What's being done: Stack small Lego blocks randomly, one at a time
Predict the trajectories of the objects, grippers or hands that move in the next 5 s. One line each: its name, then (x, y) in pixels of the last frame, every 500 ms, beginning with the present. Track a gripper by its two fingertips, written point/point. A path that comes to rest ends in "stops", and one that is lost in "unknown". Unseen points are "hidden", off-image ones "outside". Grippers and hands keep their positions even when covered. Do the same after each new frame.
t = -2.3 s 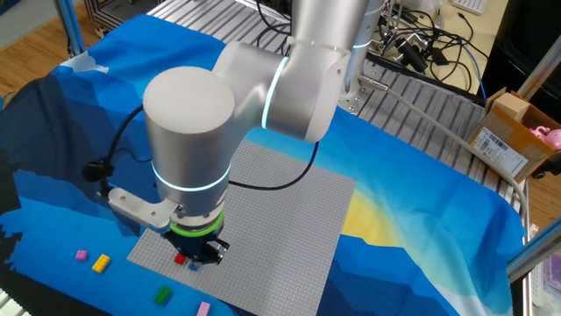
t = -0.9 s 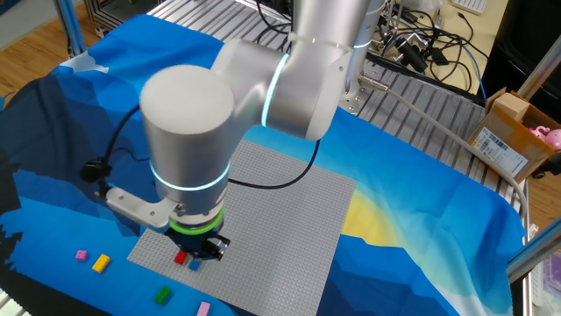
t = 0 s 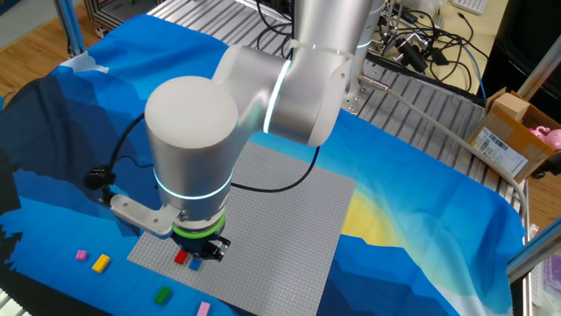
gripper: (198, 254)/(198, 254) (196, 253)/(196, 253) (185, 265)/(178, 261) (176, 272)/(173, 270) (181, 283)/(181, 283) (180, 285)/(180, 285) (192, 291)/(192, 291) (204, 302)/(196, 296) (207, 305)/(199, 300) (211, 307)/(203, 302) (210, 311)/(201, 305)

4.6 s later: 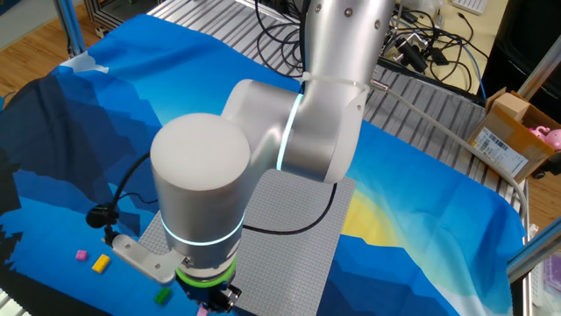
light pink Lego brick: (203, 311) (203, 311) (201, 310) (196, 301) (192, 279) (188, 257) (183, 256) stops
gripper: (211, 307)/(203, 302) (210, 311)/(201, 305) (209, 309)/(202, 306) (199, 297)/(193, 294) (197, 267)/(191, 264) (194, 253)/(188, 250) (187, 251)/(182, 248) stops

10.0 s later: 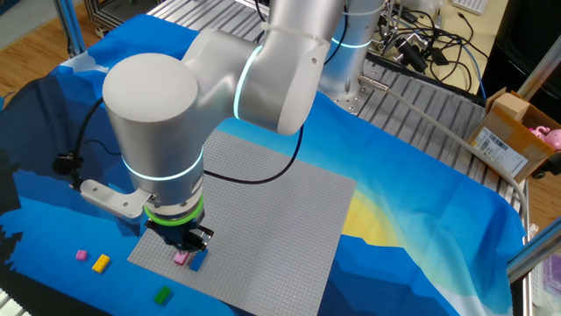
gripper: (184, 248)/(184, 248) (180, 253)/(180, 253) (184, 254)/(184, 254) (183, 251)/(183, 251) (181, 256)/(173, 252) (180, 273)/(163, 264) (176, 286)/(159, 277) (175, 292)/(157, 283) (175, 293)/(157, 284) (172, 294)/(159, 287) (169, 291)/(163, 289)

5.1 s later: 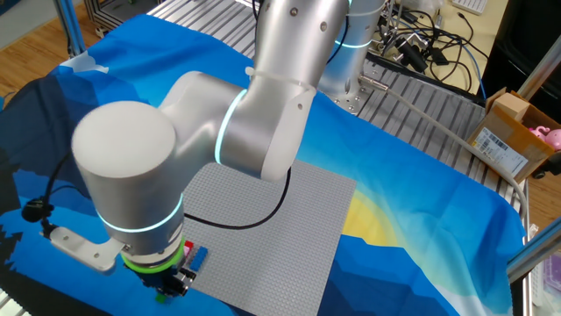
green Lego brick: (164, 294) (178, 277) (192, 263) (196, 260) stops
gripper: (169, 291)/(163, 288) (182, 274)/(177, 271) (194, 265)/(189, 262) (201, 255)/(196, 252) stops

